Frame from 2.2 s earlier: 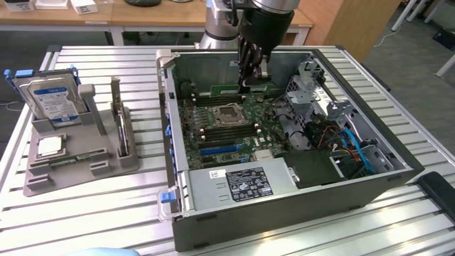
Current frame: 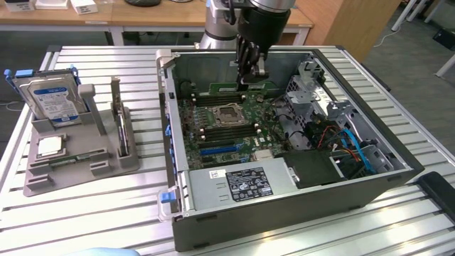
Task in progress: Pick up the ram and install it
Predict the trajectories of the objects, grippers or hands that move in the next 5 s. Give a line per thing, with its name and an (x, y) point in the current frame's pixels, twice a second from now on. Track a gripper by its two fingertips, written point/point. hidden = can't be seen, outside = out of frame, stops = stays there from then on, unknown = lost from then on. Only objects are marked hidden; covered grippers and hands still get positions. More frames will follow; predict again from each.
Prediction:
green RAM stick: (237, 89) (238, 89) (238, 89) (239, 88) (240, 88) (239, 91) (239, 94) (238, 96) (237, 100) (237, 102) (236, 104)
gripper: (240, 88)/(240, 90) (240, 88)/(240, 89) (240, 87)/(241, 89) (241, 87)/(242, 89) (241, 88)/(242, 89) (241, 90)/(242, 91) (241, 92)/(241, 94) (240, 96)/(241, 97) (240, 99)/(240, 100) (239, 102)/(239, 103) (238, 104)/(239, 106)

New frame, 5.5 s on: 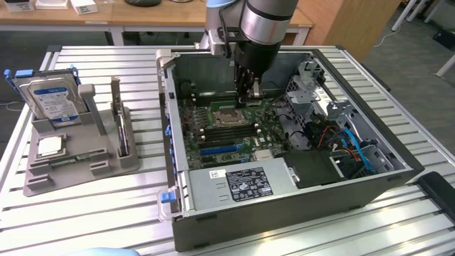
green RAM stick: (236, 106) (236, 106) (236, 107) (236, 107) (236, 108) (235, 110) (235, 111) (234, 112) (234, 114) stops
gripper: (238, 105)/(239, 107) (238, 106)/(239, 107) (238, 106)/(239, 107) (238, 106)/(239, 107) (238, 107)/(238, 109) (238, 109)/(238, 110) (237, 110)/(238, 112) (237, 112)/(237, 113) (236, 114)/(237, 115) stops

